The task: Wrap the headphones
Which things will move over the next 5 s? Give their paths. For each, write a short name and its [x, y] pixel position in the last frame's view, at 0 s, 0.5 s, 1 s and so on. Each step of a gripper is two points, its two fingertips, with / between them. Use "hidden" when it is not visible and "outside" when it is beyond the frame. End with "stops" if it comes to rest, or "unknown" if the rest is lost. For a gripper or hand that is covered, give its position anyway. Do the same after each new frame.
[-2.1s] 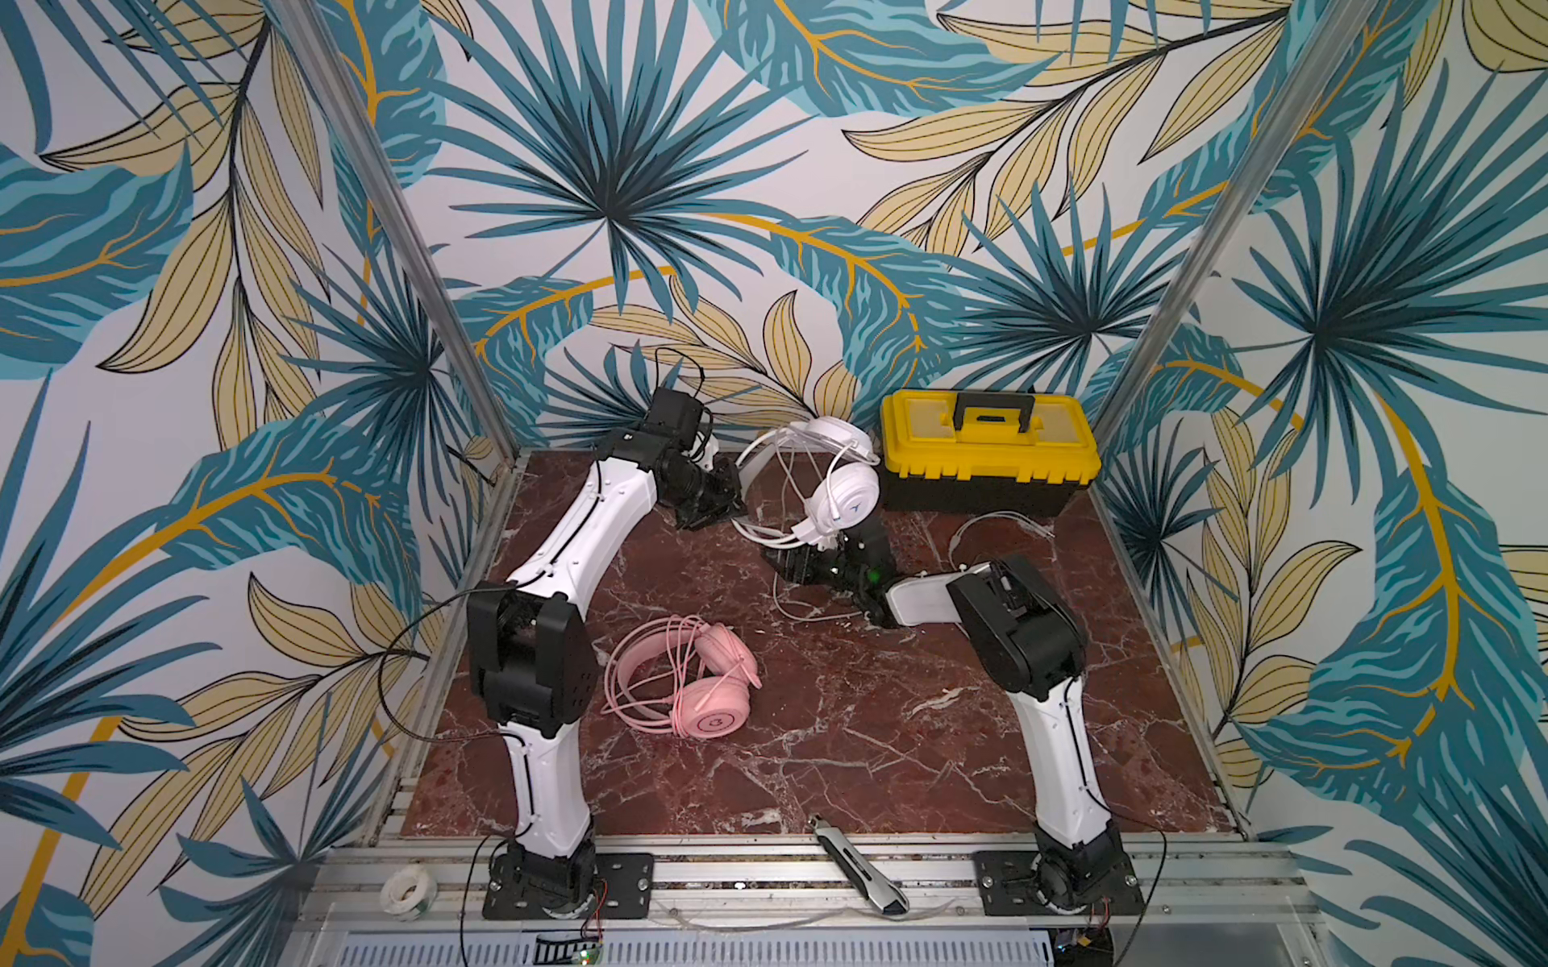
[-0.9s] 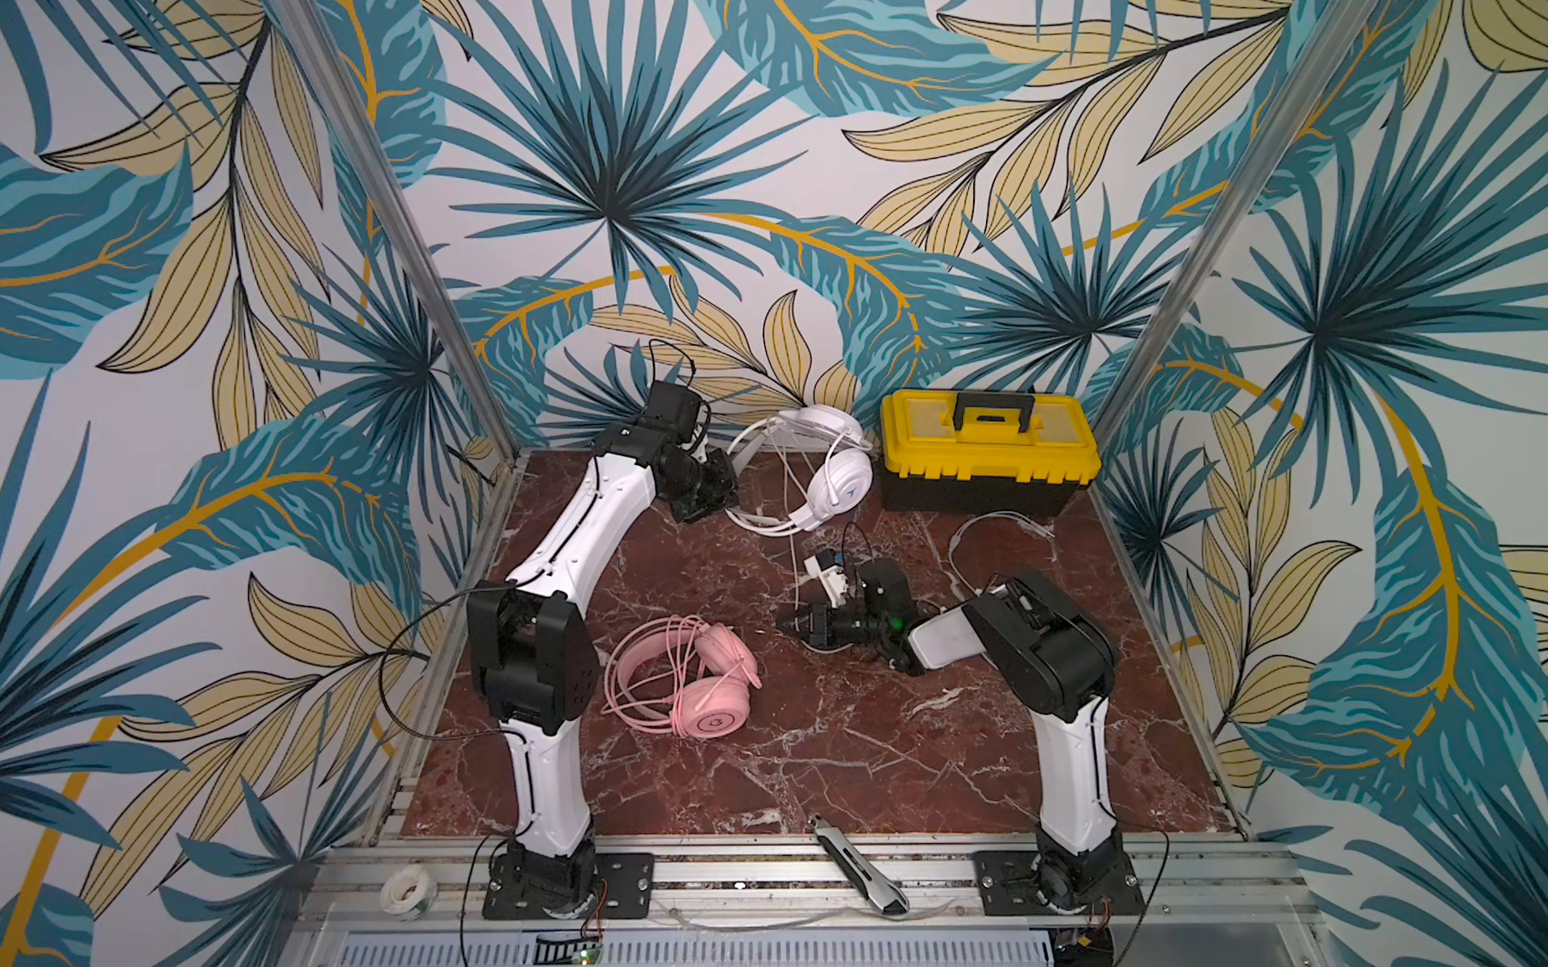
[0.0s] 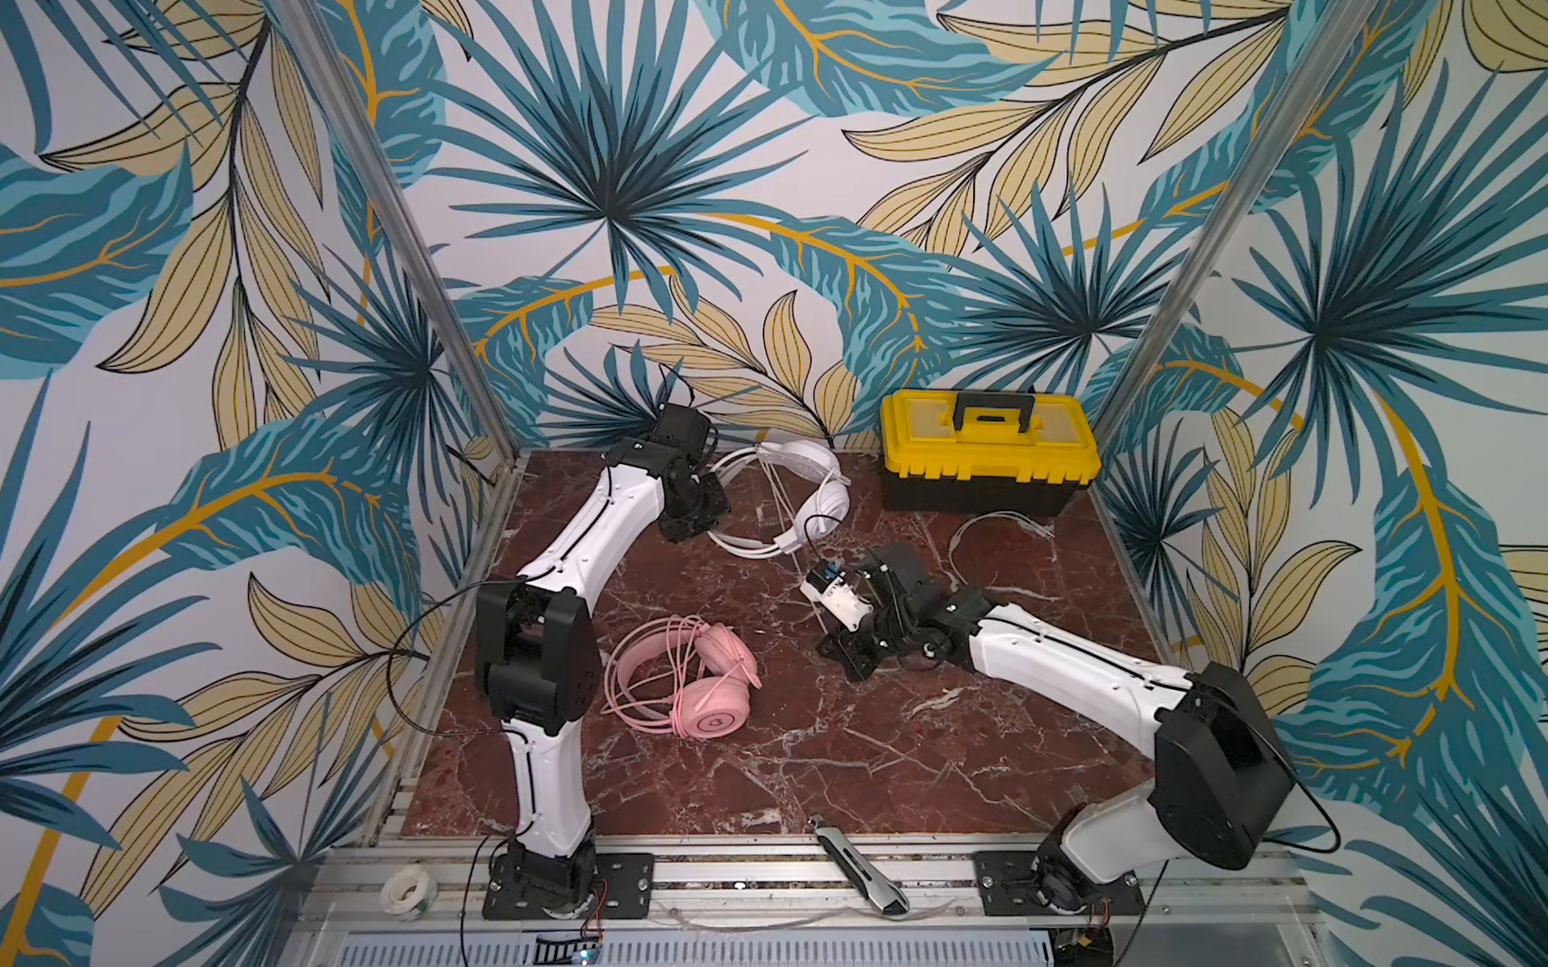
white headphones with cable: [781, 498] [815, 544] [820, 554] [824, 564] [827, 578] [831, 593] stops
left gripper: [721, 515]/[721, 500] [750, 549]/[759, 539] [762, 551]/[772, 542] [766, 555]/[776, 546] [767, 561]/[776, 551] stops
right gripper: [820, 653]/[817, 645] [849, 636]/[849, 629] [859, 619]/[856, 612] [853, 625]/[848, 618] [844, 619]/[839, 612] [838, 606]/[833, 599] [849, 571]/[847, 563] [857, 542]/[855, 535] [880, 513]/[877, 506] [910, 541]/[910, 533] [907, 582]/[907, 574]

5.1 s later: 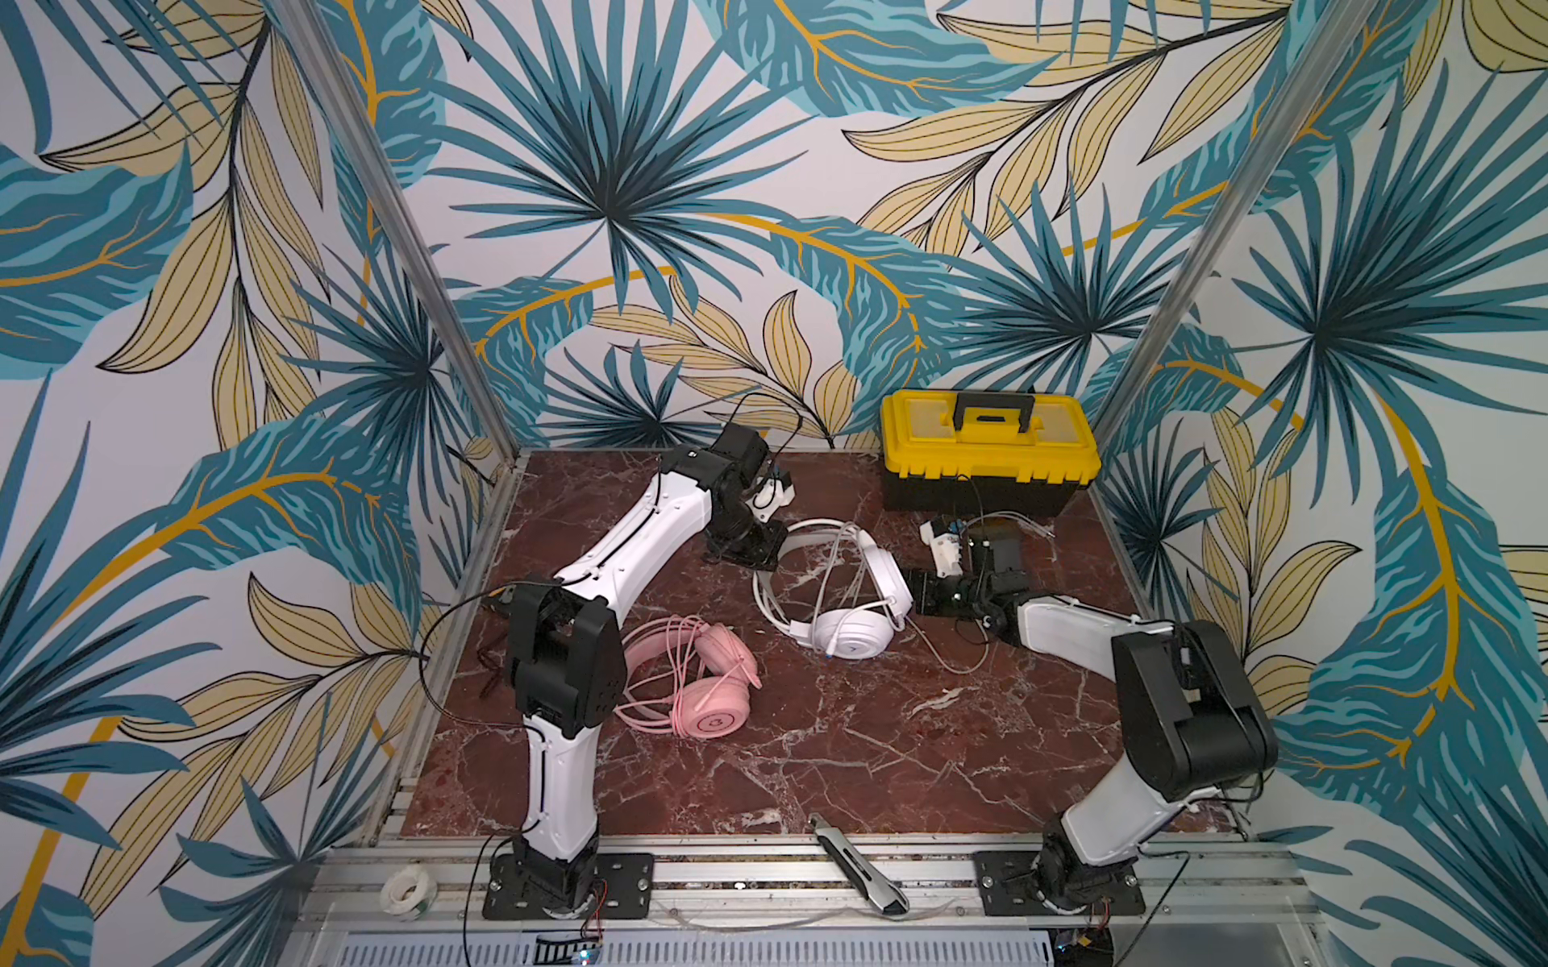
white headphones with cable: [835, 592] [837, 587] [832, 563] [838, 547] [833, 532] [825, 516] [817, 501] [807, 503] [796, 510] [818, 546] [827, 563]
left gripper: [762, 568]/[772, 558] [764, 563]/[774, 554] [759, 549]/[767, 537] [766, 539]/[773, 527] [760, 530]/[766, 517] [752, 521]/[757, 507] [744, 512]/[747, 498] [737, 517]/[741, 503] [731, 525]/[735, 513] [752, 549]/[762, 539] [767, 556]/[777, 546]
right gripper: [905, 590]/[905, 583] [893, 600]/[893, 592] [876, 612]/[876, 604] [847, 622]/[847, 614] [843, 638]/[842, 631] [845, 656]/[843, 648] [846, 673]/[844, 666] [844, 667]/[842, 660] [842, 655]/[839, 648] [873, 626]/[873, 619] [868, 607]/[866, 600]

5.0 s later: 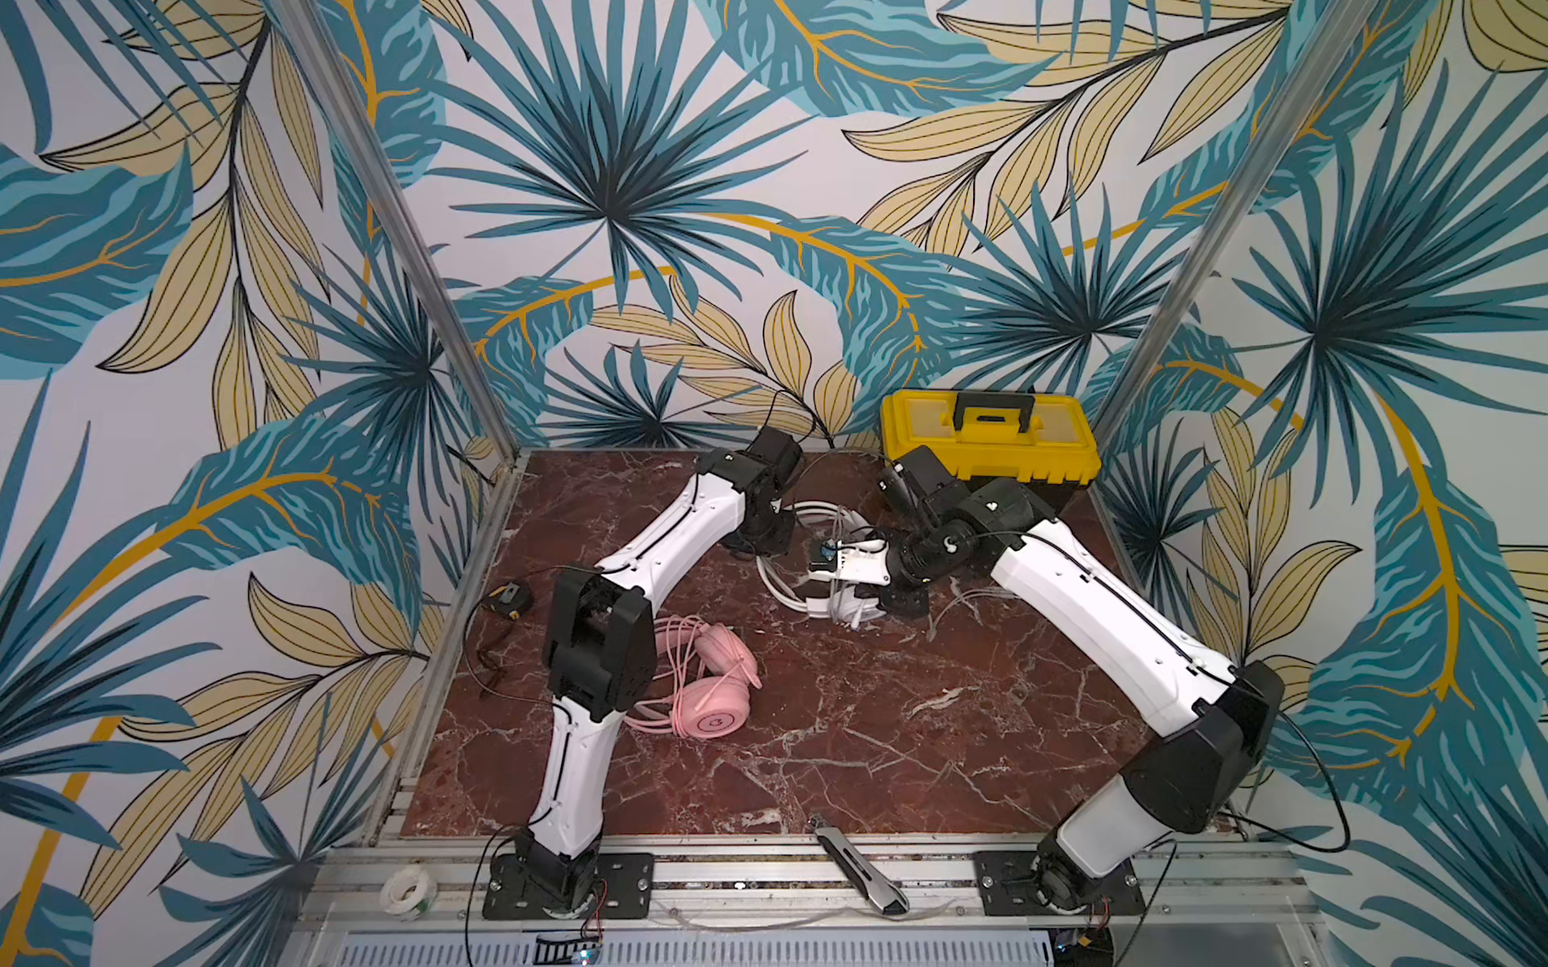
white headphones with cable: [827, 563] [842, 590] [847, 599] [847, 609] [847, 607] [847, 607] [847, 604] [849, 602] [852, 599] [853, 596] [858, 588]
right gripper: [868, 607]/[866, 600] [866, 592]/[863, 585] [868, 558]/[866, 551] [866, 557]/[864, 550] [871, 551]/[869, 544] [892, 551]/[892, 544] [914, 559]/[914, 551] [908, 574]/[908, 567] [898, 568]/[898, 561] [905, 589]/[905, 580] [889, 591]/[889, 579]

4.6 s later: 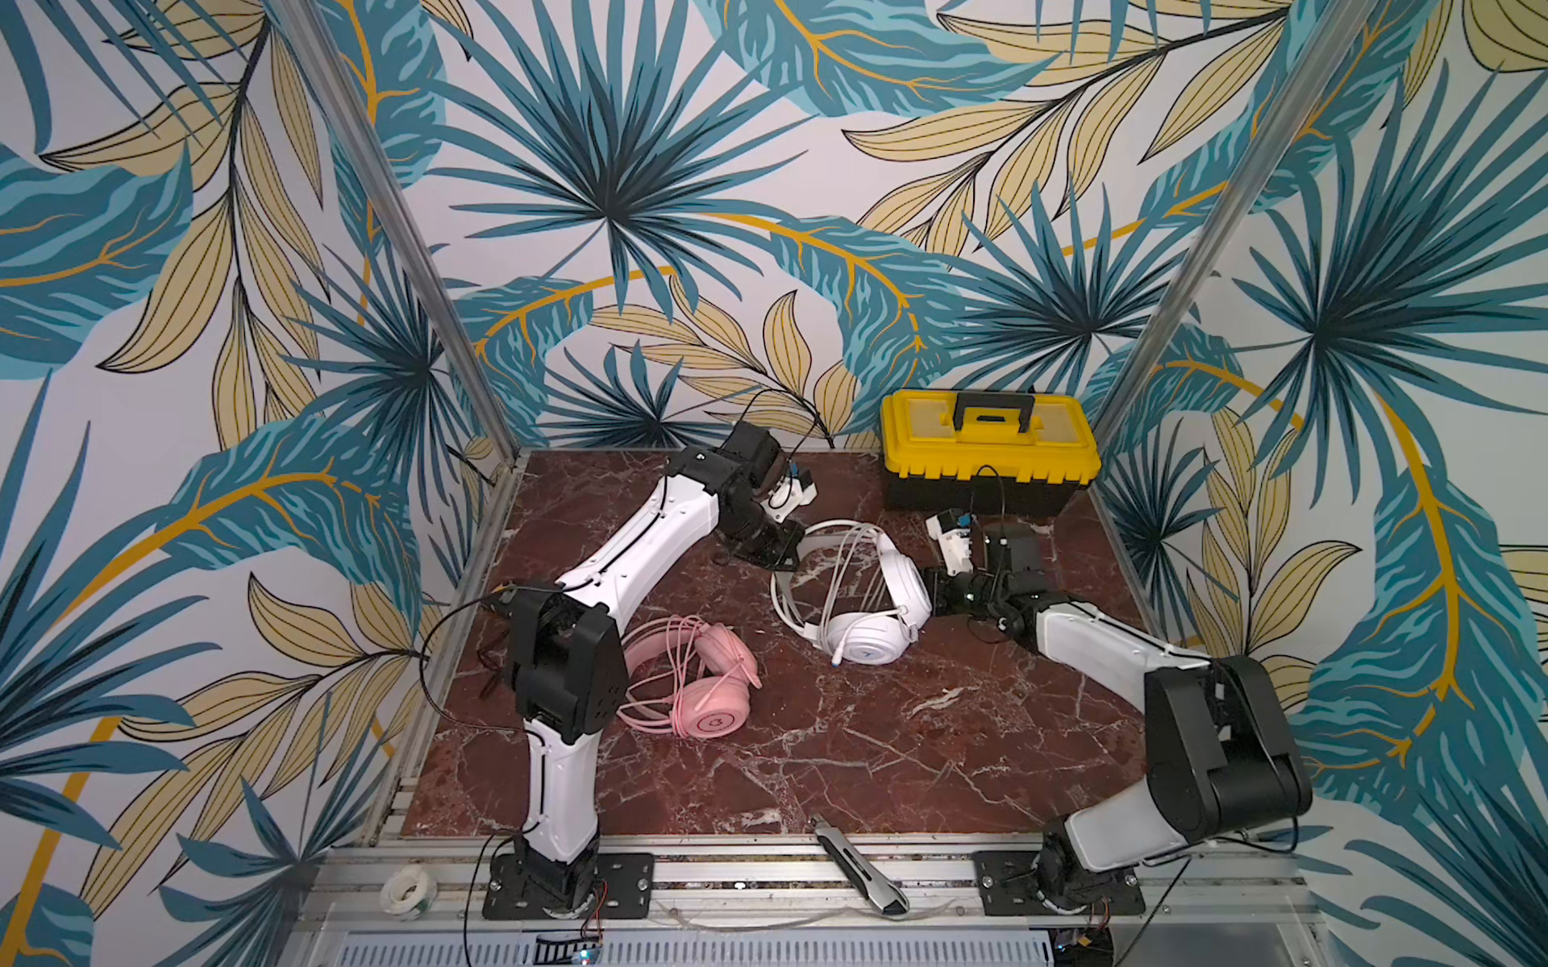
white headphones with cable: [854, 595] [859, 585] [865, 576] [866, 571] [866, 568] [866, 571] [866, 573] [863, 556] [847, 523] stops
left gripper: [784, 571]/[793, 561] [789, 563]/[798, 552] [794, 556]/[802, 544] [795, 553]/[802, 541] [793, 551]/[801, 539] [793, 554]/[801, 542] [793, 556]/[801, 544] [789, 543]/[796, 530] [774, 519]/[778, 505] stops
right gripper: [907, 595]/[907, 585] [882, 589]/[882, 576] [858, 584]/[858, 568] [874, 594]/[875, 579] [912, 613]/[914, 601] [905, 601]/[908, 586] [857, 581]/[862, 565] [853, 585]/[855, 575] [867, 607]/[869, 600] [898, 629]/[900, 622] [889, 621]/[889, 613]

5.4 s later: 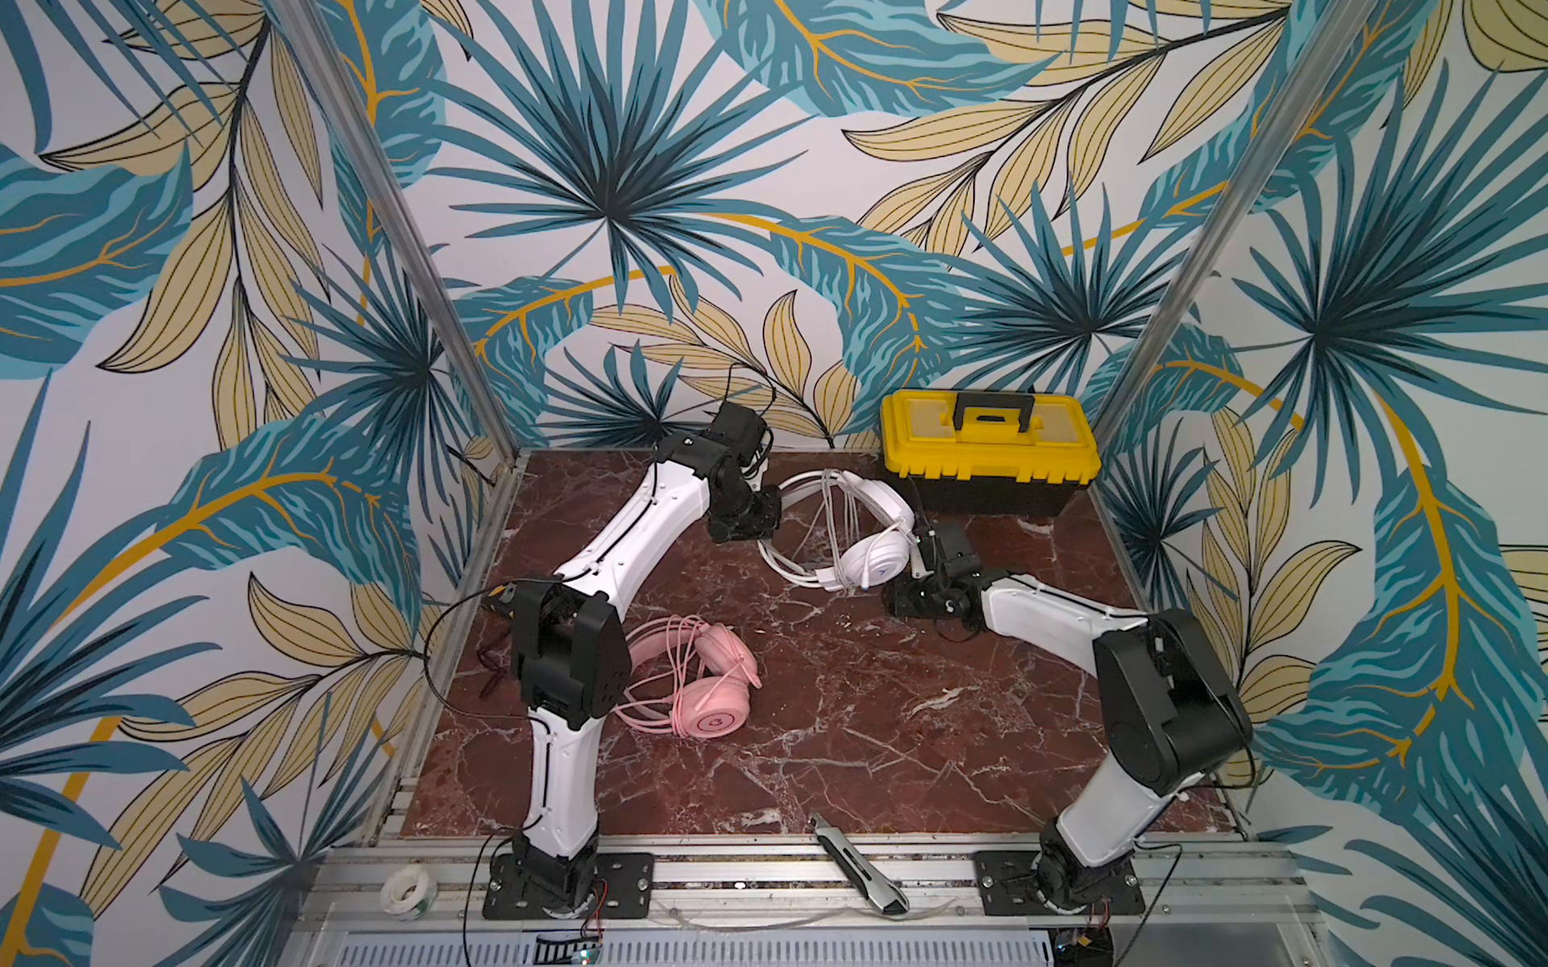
white headphones with cable: [839, 532] [832, 537] [827, 532] [823, 525] [822, 523] [822, 522] [822, 520] [822, 539] [825, 581] stops
left gripper: [767, 532]/[772, 517] [762, 537]/[767, 522] [757, 534]/[762, 520] [750, 530]/[755, 515] [751, 529]/[756, 515] [752, 529]/[757, 515] [752, 532]/[757, 517] [752, 546]/[762, 534] [755, 585]/[768, 576] [749, 595]/[764, 588] [747, 597]/[762, 590]
right gripper: [883, 602]/[883, 595] [883, 597]/[883, 590] [883, 590]/[883, 583] [881, 599]/[878, 592] [896, 625]/[892, 618] [912, 653]/[907, 645] [900, 679]/[893, 667] [876, 662]/[868, 648] [864, 594]/[861, 579] [888, 577]/[884, 560] [897, 587]/[895, 571]

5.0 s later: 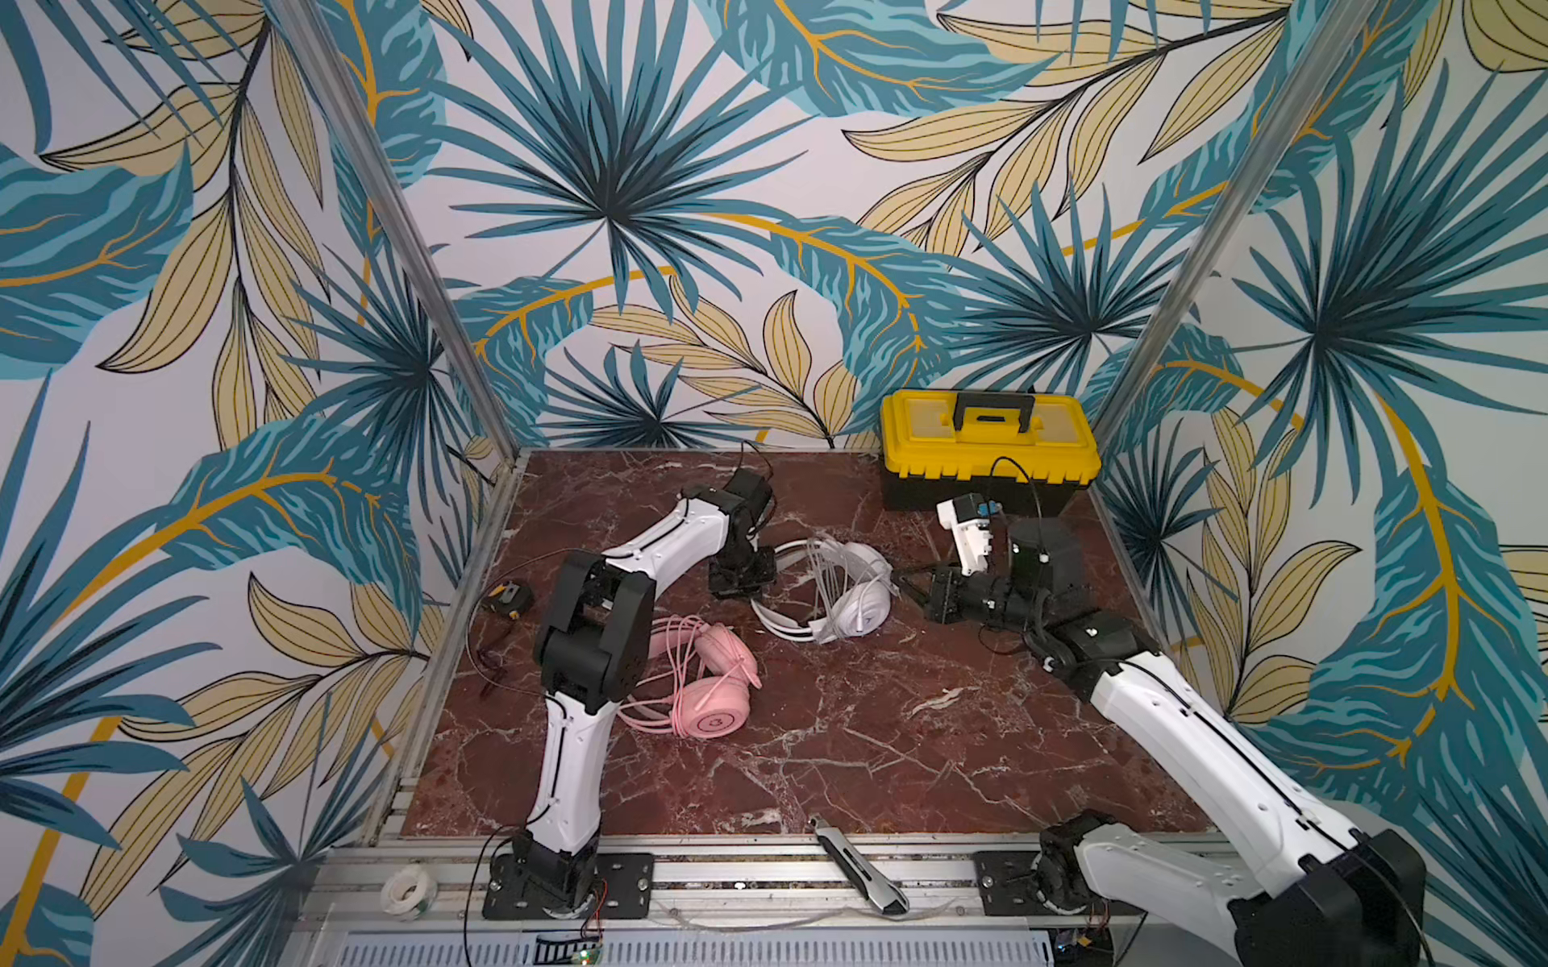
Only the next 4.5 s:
white headphones with cable: [822, 592] [825, 597] [827, 602] [827, 608] [827, 613] [827, 614] [830, 615] [845, 620] [867, 628] [892, 636]
left gripper: [747, 597]/[762, 590] [750, 599]/[765, 591] [752, 602]/[767, 595] [750, 608]/[767, 603] [750, 613]/[767, 609] [750, 614]/[767, 609] [753, 615]/[770, 610] [770, 618]/[786, 613] [790, 625]/[807, 620] [813, 634]/[830, 629]
right gripper: [897, 587]/[895, 571] [871, 577]/[867, 562] [848, 566]/[844, 552] [831, 551]/[827, 538] [828, 532]/[825, 521] [847, 548]/[845, 538] [843, 599]/[838, 588] [852, 622]/[843, 612] [875, 637]/[862, 629] [904, 648]/[888, 643]

